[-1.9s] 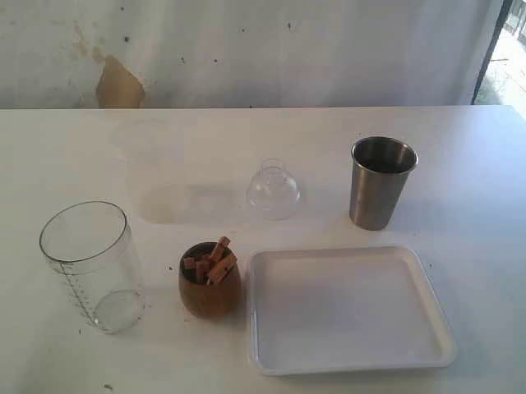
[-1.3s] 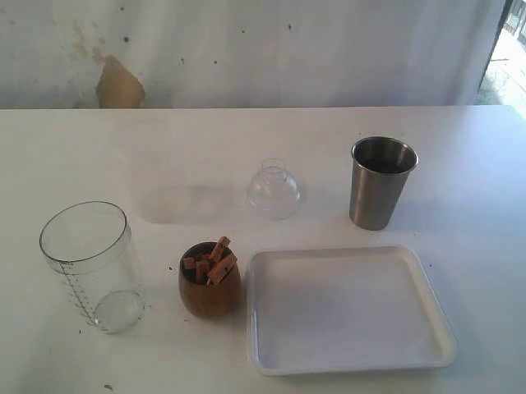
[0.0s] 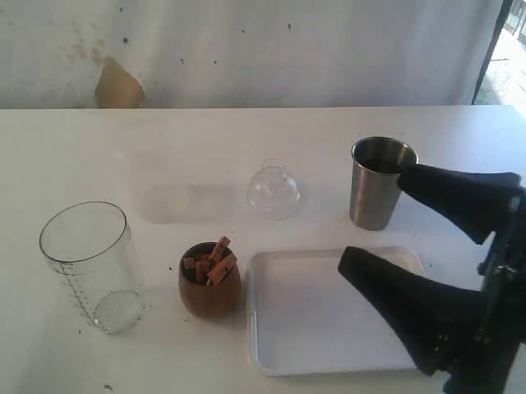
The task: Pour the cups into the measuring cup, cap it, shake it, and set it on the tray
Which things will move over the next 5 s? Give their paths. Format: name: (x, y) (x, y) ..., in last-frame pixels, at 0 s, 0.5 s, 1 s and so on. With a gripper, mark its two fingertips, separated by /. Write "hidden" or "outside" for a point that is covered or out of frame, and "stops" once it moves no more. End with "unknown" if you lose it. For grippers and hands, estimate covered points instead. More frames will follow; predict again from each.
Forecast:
robot's right gripper: (338, 261)/(393, 181) (280, 290)/(324, 207) (226, 278)/(264, 215) (197, 296)/(228, 231) (199, 296)/(229, 232) (200, 298)/(230, 233) (190, 303)/(217, 234) (193, 311)/(219, 245) (182, 311)/(207, 245) (177, 312)/(202, 247) (176, 313)/(202, 250)

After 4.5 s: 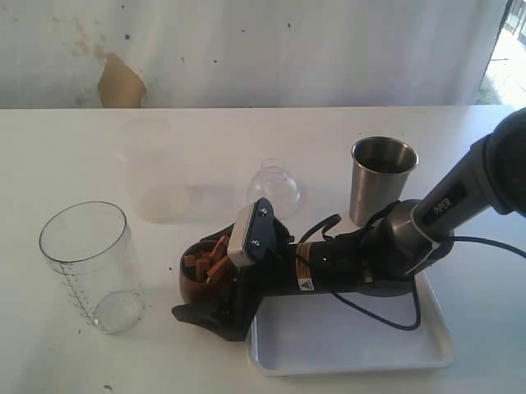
brown wooden cup: (210, 278) (210, 278) (210, 277) (210, 276) (208, 272) (207, 269) (201, 252) (176, 183) (149, 146) (128, 139) (115, 143)
small brown blocks: (210, 260) (210, 260) (210, 260) (210, 259) (209, 255) (209, 251) (202, 235) (175, 170) (145, 138) (120, 137) (104, 147)
robot's right gripper: (177, 312)/(202, 247) (176, 313)/(202, 250) (177, 310)/(204, 250) (176, 309)/(204, 249) (175, 309)/(202, 249) (179, 301)/(199, 256) (168, 283)/(190, 239) (165, 212)/(198, 173) (127, 162)/(163, 120) (108, 185)/(134, 130) (94, 177)/(116, 120)

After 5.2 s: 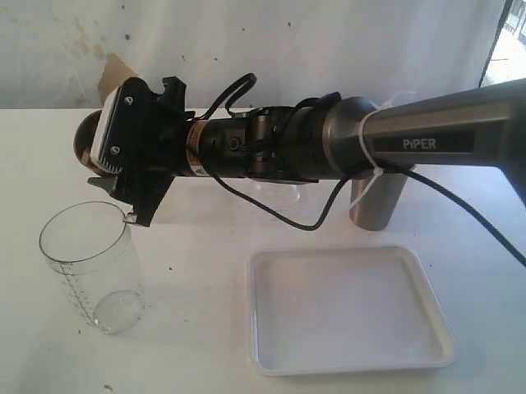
brown wooden cup: (109, 144) (99, 140) (89, 136) (84, 158) (85, 155) (83, 153) (82, 158) (78, 165) stops
small brown blocks: (97, 150) (87, 146) (77, 141) hidden hidden hidden (107, 296) (110, 301) stops
robot's right gripper: (97, 178)/(114, 119) (102, 179)/(108, 117) (79, 170)/(85, 103) (87, 188)/(79, 122) (91, 182)/(73, 117) (92, 180)/(64, 119) (97, 184)/(63, 127) (92, 186)/(49, 135) (97, 183)/(48, 138) (98, 182)/(47, 140) (99, 179)/(45, 143)

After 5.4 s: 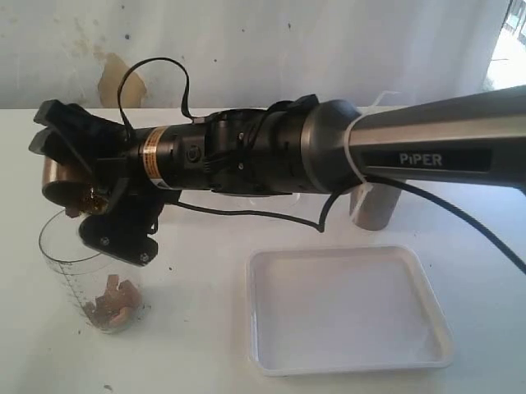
brown wooden cup: (76, 168) (74, 166) (76, 166) (75, 168) (66, 161) (53, 124) (92, 67) (220, 7) (387, 32) (466, 118) (474, 173)
gold coins: (94, 202) (107, 309) stops
robot's right gripper: (96, 175)/(39, 142) (95, 171)/(35, 139) (103, 168)/(41, 144) (99, 170)/(35, 149) (91, 182)/(40, 135) (47, 156)/(26, 79) (59, 121)/(88, 56) (179, 13)/outside (373, 7)/outside (476, 109)/outside (430, 184)/(469, 171)

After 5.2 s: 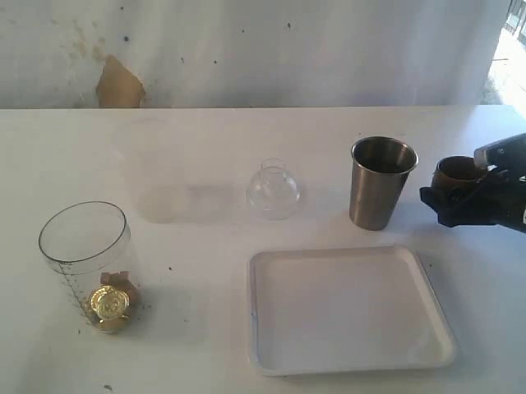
brown wooden cup: (458, 186) (442, 183) (424, 181) (398, 177) (386, 176) (387, 180) (388, 183) (392, 185) stops
steel cup: (381, 182) (380, 182) (366, 181) (339, 179) (325, 178) (323, 178) stops
robot's right gripper: (421, 193)/(458, 177) (410, 188)/(445, 173) (397, 188)/(431, 168) (363, 186)/(397, 165) (350, 179)/(384, 159) (369, 179)/(408, 166) (357, 187)/(393, 170) (356, 189)/(397, 170) (357, 173)/(399, 154) (362, 132)/(406, 113) (395, 78)/(399, 75)

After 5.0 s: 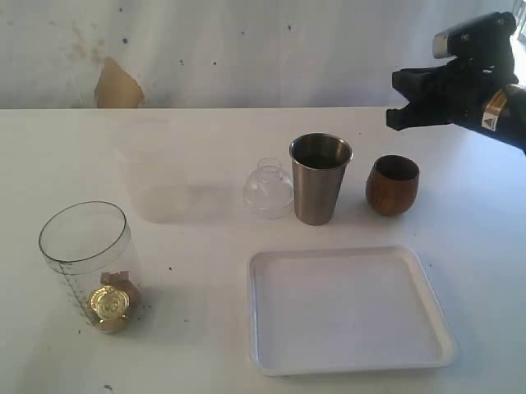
robot's right gripper: (395, 78)/(399, 75) (427, 46)/(428, 46) (412, 19)/(412, 19) (341, 81)/(391, 55) (305, 132)/(355, 101) (314, 135)/(368, 109) (315, 184)/(364, 158) (309, 208)/(355, 182) (299, 199)/(343, 175) (297, 201)/(340, 174) (294, 194)/(338, 166)

